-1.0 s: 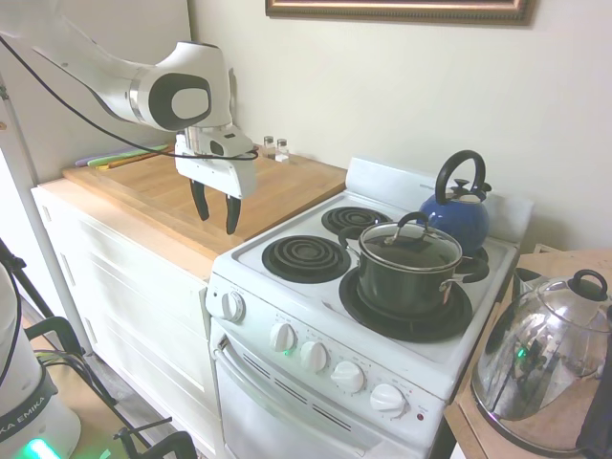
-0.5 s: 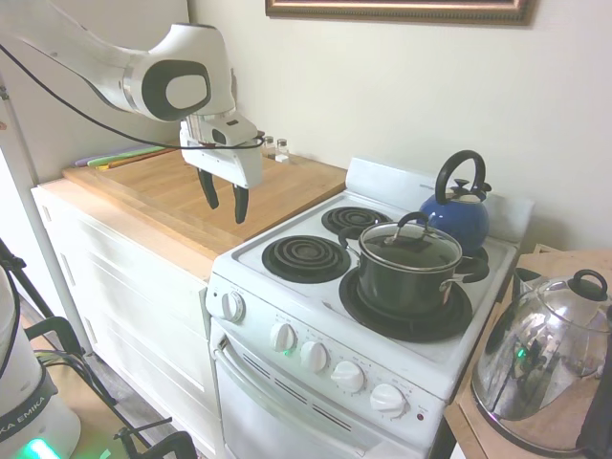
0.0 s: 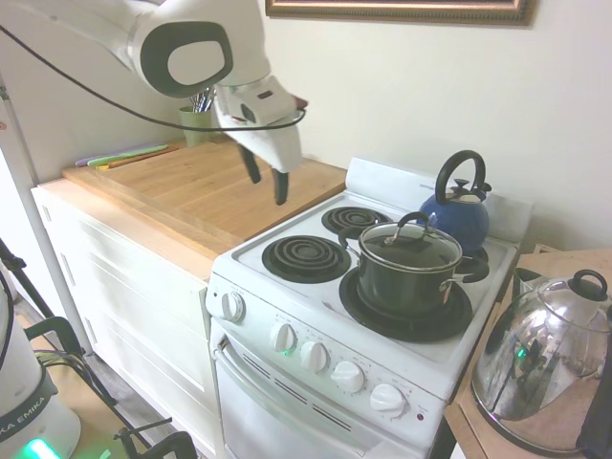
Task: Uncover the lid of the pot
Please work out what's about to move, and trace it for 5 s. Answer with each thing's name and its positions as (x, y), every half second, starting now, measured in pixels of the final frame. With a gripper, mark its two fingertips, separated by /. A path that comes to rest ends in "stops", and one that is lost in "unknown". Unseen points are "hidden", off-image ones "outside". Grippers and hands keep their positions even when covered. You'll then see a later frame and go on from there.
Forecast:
glass pot lid: (410, 244) (410, 244) (410, 244) (410, 244) (409, 243) (407, 241) (408, 237) (414, 228) (372, 212) (307, 192) (241, 172)
gripper: (286, 200)/(262, 180) (377, 200)/(353, 176) (415, 212)/(394, 186) (420, 226)/(400, 201) (416, 225)/(403, 208) (411, 222)/(406, 216) (410, 218)/(410, 218) (417, 210)/(417, 210) (399, 155)/(399, 155) (297, 124)/(297, 124) (230, 140)/(230, 140)

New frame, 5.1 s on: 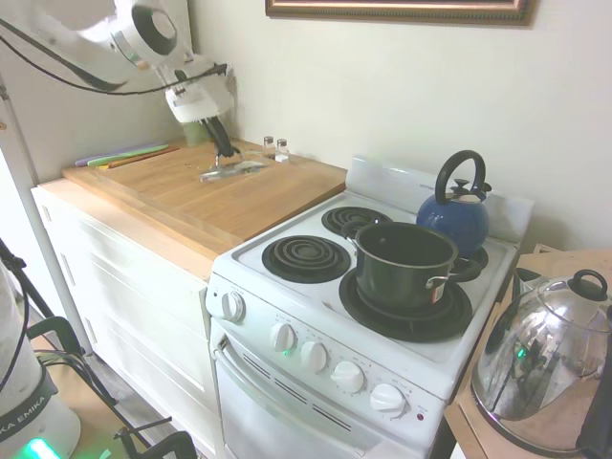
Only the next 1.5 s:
glass pot lid: (232, 169) (237, 188) (240, 199) (242, 200)
gripper: (229, 147)/(229, 147) (230, 175)/(230, 175) (239, 185)/(239, 185) (239, 184)/(239, 184)

